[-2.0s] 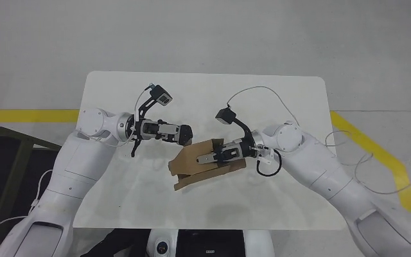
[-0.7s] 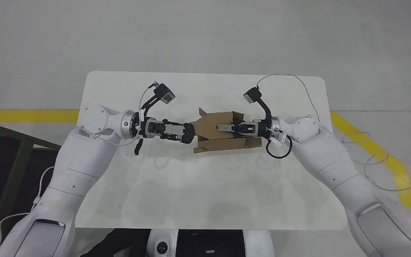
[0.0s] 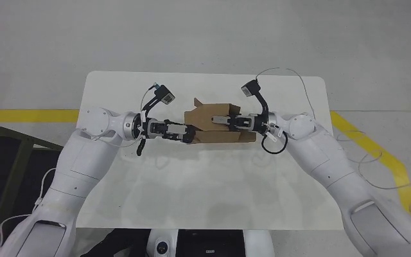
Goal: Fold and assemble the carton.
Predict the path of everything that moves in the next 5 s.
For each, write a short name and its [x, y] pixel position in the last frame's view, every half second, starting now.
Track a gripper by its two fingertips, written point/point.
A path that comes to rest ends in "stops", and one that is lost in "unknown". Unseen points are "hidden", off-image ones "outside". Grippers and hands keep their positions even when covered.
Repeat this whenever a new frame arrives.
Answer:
brown cardboard carton: [216, 123] [213, 126] [215, 119] [212, 113] [211, 110] [210, 111] [215, 114] [223, 118] [230, 122] [230, 124] [225, 127]
robot's left gripper: [194, 134]/[184, 129] [187, 124]/[176, 119] [194, 131]/[183, 126] [200, 138]/[190, 133] [200, 139]/[189, 131] [198, 135]/[187, 127] [198, 134]/[186, 126] [189, 129]/[177, 122] [180, 145]/[181, 145] [180, 146]/[186, 149] [185, 141]/[192, 142]
robot's right gripper: [212, 119]/[212, 119] [208, 122]/[208, 122] [210, 114]/[210, 114] [210, 107]/[210, 107] [205, 108]/[205, 108] [203, 113]/[203, 113] [202, 114]/[202, 114] [214, 116]/[214, 116] [229, 119]/[228, 119] [229, 119]/[229, 119] [223, 124]/[223, 124]

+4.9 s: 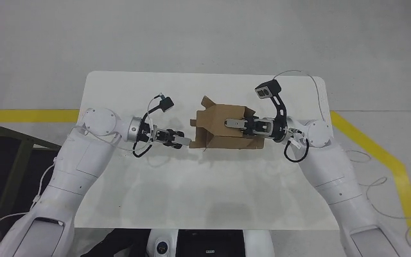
brown cardboard carton: [225, 127] [221, 130] [216, 132] [215, 131] [220, 120] [220, 117] [215, 125] [213, 127] [216, 138] [215, 149] [215, 149]
robot's left gripper: [183, 141]/[190, 142] [190, 138]/[195, 137] [192, 136]/[197, 135] [190, 134]/[195, 131] [190, 141]/[196, 141] [193, 140]/[199, 142] [189, 134]/[194, 133] [191, 134]/[197, 133] [187, 130]/[192, 128] [183, 130]/[189, 128] [187, 129]/[190, 126]
robot's right gripper: [225, 123]/[225, 123] [218, 128]/[218, 128] [213, 134]/[213, 134] [211, 138]/[211, 138] [220, 119]/[220, 119] [216, 117]/[216, 117] [212, 127]/[211, 127] [209, 129]/[209, 129] [212, 134]/[212, 134] [212, 157]/[212, 157] [213, 150]/[213, 150]

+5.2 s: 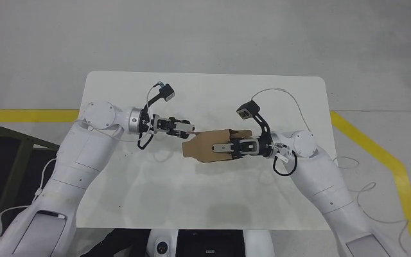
brown cardboard carton: [215, 145] [215, 140] [215, 136] [214, 137] [226, 133] [229, 132] [226, 133] [225, 132] [223, 132] [220, 133] [219, 134]
robot's left gripper: [190, 130]/[192, 128] [193, 134]/[196, 132] [193, 136]/[197, 133] [194, 136]/[198, 133] [189, 134]/[192, 130] [189, 139]/[196, 140] [187, 139]/[196, 137] [185, 136]/[192, 131] [187, 137]/[194, 132] [190, 139]/[196, 134] [194, 139]/[200, 134]
robot's right gripper: [212, 148]/[212, 148] [212, 141]/[212, 141] [212, 139]/[212, 139] [210, 141]/[210, 140] [222, 135]/[222, 135] [224, 135]/[224, 135] [221, 135]/[221, 135] [219, 136]/[219, 136] [216, 134]/[216, 134] [213, 137]/[213, 137] [210, 138]/[210, 138]

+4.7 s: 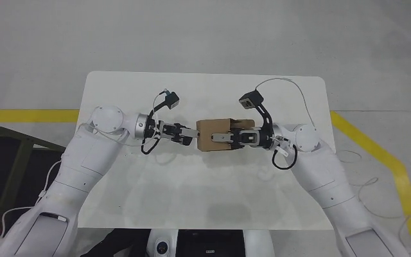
brown cardboard carton: [219, 134] [218, 134] [220, 136] [219, 139] [212, 145] [205, 150] [206, 150] stops
robot's left gripper: [191, 138]/[198, 133] [195, 138]/[201, 134] [198, 139]/[203, 134] [185, 131]/[191, 127] [176, 123]/[183, 134] [164, 125]/[174, 143] [165, 132]/[176, 163] [170, 123]/[175, 166] [181, 135]/[185, 177] [181, 136]/[189, 175] [181, 135]/[191, 173]
robot's right gripper: [211, 138]/[211, 137] [210, 138]/[209, 138] [210, 138]/[210, 138] [213, 144]/[213, 144] [201, 156]/[201, 156] [193, 151]/[194, 151] [208, 143]/[210, 149] [229, 140]/[225, 142] [242, 146]/[231, 140] [243, 145]/[239, 141] [240, 142]/[240, 142]

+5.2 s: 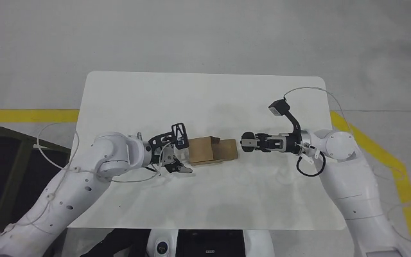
robot's left gripper: [181, 135]/[191, 173] [180, 128]/[194, 166] [182, 134]/[196, 171] [188, 130]/[203, 166] [192, 130]/[207, 167] [195, 131]/[209, 167] [196, 132]/[210, 169] [196, 132]/[209, 168] [196, 133]/[209, 170] stops
robot's right gripper: [240, 142]/[240, 142] [240, 142]/[240, 142] [239, 143]/[239, 143] [230, 165]/[230, 165] [226, 161]/[226, 161] [218, 155]/[218, 155] [211, 153]/[211, 153] [229, 151]/[229, 151] [225, 146]/[225, 145] [222, 151]/[222, 151] [218, 153]/[218, 153]

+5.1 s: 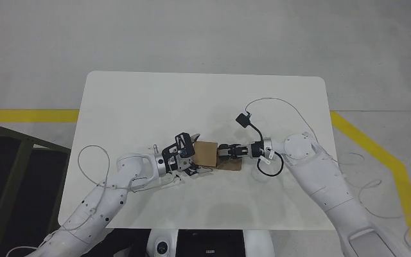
robot's right gripper: [217, 153]/[217, 153] [211, 158]/[211, 158] [225, 150]/[225, 150] [236, 157]/[236, 157] [227, 161]/[227, 161] [223, 153]/[223, 153] [220, 154]/[220, 154] [215, 157]/[215, 157] [211, 158]/[211, 158] [216, 156]/[216, 156] [237, 152]/[237, 152]

